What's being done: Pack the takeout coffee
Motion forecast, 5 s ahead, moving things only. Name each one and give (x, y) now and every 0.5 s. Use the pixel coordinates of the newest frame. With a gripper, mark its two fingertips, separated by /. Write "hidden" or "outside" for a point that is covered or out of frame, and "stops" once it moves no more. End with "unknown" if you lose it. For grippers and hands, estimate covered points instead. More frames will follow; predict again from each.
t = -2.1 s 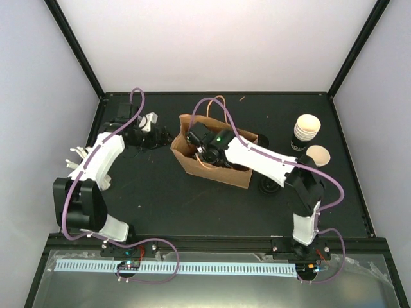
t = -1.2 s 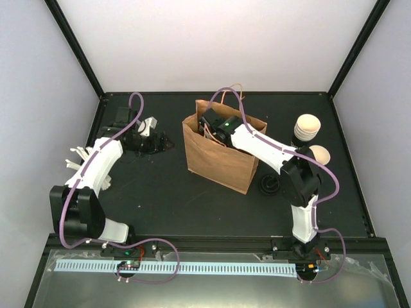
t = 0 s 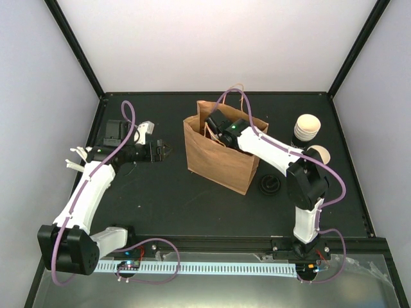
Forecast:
brown paper bag: (225, 148) (229, 150) (228, 151) (227, 152) (227, 152) (223, 151) (205, 145) (188, 139) (175, 134) (165, 130) (165, 131)
left gripper: (172, 148)/(171, 151) (173, 148)/(172, 151) (173, 148)/(173, 151) (187, 135)/(186, 139) (200, 118)/(199, 122) (195, 120)/(193, 126) (176, 117)/(173, 123) (157, 115)/(154, 121) (146, 109)/(144, 114) (141, 104)/(139, 111) (155, 112)/(154, 127)
right gripper: (217, 148)/(222, 141) (222, 153)/(227, 146) (220, 151)/(225, 145) (210, 150)/(214, 144) (208, 148)/(212, 142) (212, 147)/(215, 140) (228, 145)/(229, 134) (244, 144)/(242, 128) (263, 145)/(264, 127) (280, 147)/(285, 128) (293, 153)/(297, 138)

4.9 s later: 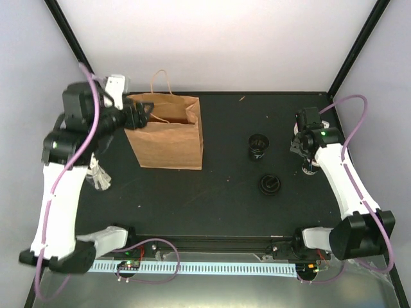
black paper cup with white inside: (315, 160) (315, 160) (315, 161) (295, 158) (244, 180) (235, 185) (232, 187) stops
left gripper: (153, 104)/(148, 120) (162, 147)/(177, 157) (160, 153)/(175, 167) (159, 156)/(174, 170) (159, 160)/(174, 173) stops
right gripper: (291, 151)/(295, 136) (302, 157)/(304, 148) (307, 161)/(309, 155) (284, 159)/(285, 155) (234, 182)/(233, 178) (223, 188)/(219, 179) (227, 182)/(223, 169) (244, 180)/(242, 164) (251, 182)/(252, 165) (254, 183)/(256, 168) (259, 184)/(260, 174)

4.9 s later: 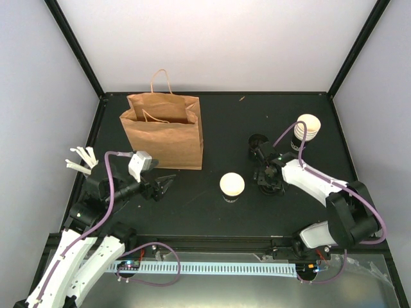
black plastic lid: (270, 184) (270, 184) (271, 183) (273, 179) (276, 175) (277, 173) (277, 173) (273, 173) (269, 176) stops
black plastic lid: (270, 185) (270, 185) (270, 184) (273, 180) (276, 176) (276, 175) (276, 173) (272, 173) (268, 176) stops
left gripper: (159, 162)/(177, 175) (159, 162)/(177, 175) (162, 162)/(179, 176) (171, 164)/(185, 177) (180, 166)/(192, 178) (193, 169)/(204, 181) (214, 164)/(223, 173) (236, 152)/(242, 157) (253, 150)/(256, 154) (263, 154)/(264, 158) (264, 155)/(264, 159)
right gripper: (259, 184)/(259, 173) (260, 183)/(261, 176) (261, 182)/(262, 176) (264, 180)/(265, 172) (266, 178)/(268, 168) (268, 178)/(269, 167) (269, 178)/(270, 168) (268, 179)/(270, 170) (266, 180)/(268, 172) stops

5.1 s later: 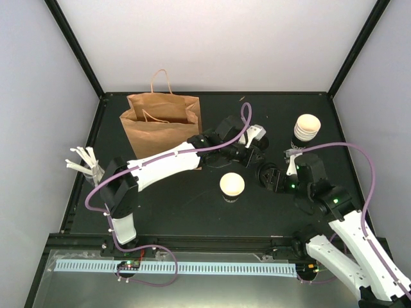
black plastic lid: (268, 175) (270, 173) (273, 174) (277, 174) (274, 173) (271, 171) (258, 175) (244, 180) (235, 184) stops
black plastic lid: (266, 175) (268, 173) (266, 177) (266, 186) (261, 191) (256, 196) stops
left gripper: (264, 155)/(264, 159) (265, 157)/(264, 160) (261, 159)/(259, 163) (257, 160)/(256, 163) (245, 162)/(244, 166) (233, 165)/(233, 169) (223, 171)/(223, 175) (213, 177)/(213, 181) (212, 182)/(212, 185) (213, 184)/(213, 187) (215, 184)/(215, 188)
right gripper: (265, 180)/(267, 172) (268, 178)/(270, 170) (270, 178)/(272, 170) (270, 179)/(272, 170) (267, 178)/(269, 169) (265, 176)/(267, 168) (253, 180)/(253, 172) (241, 184)/(240, 176) (232, 189)/(229, 180) (229, 189)/(226, 181) (227, 189)/(224, 180)

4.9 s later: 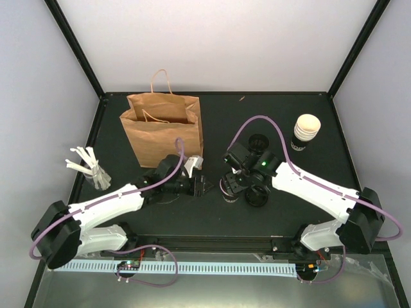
right gripper: (227, 189)/(224, 180) (226, 189)/(223, 181) (225, 190)/(221, 181) (225, 191)/(220, 182) (225, 191)/(220, 182) (225, 191)/(220, 182) (224, 193)/(219, 184) (223, 194)/(218, 186) stops

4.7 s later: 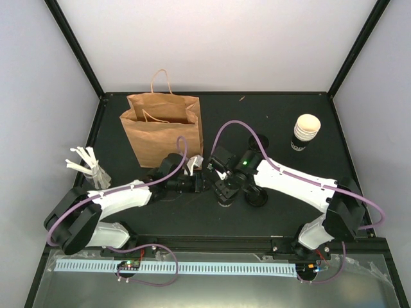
left gripper: (215, 182)/(215, 185) (215, 183)/(215, 186) (216, 181)/(216, 185) (222, 175)/(222, 178) (224, 173)/(224, 177) (217, 179)/(217, 182) (208, 192)/(208, 195) (213, 205)/(213, 208) (214, 201)/(215, 204) (214, 199)/(215, 202) (213, 197)/(214, 200)

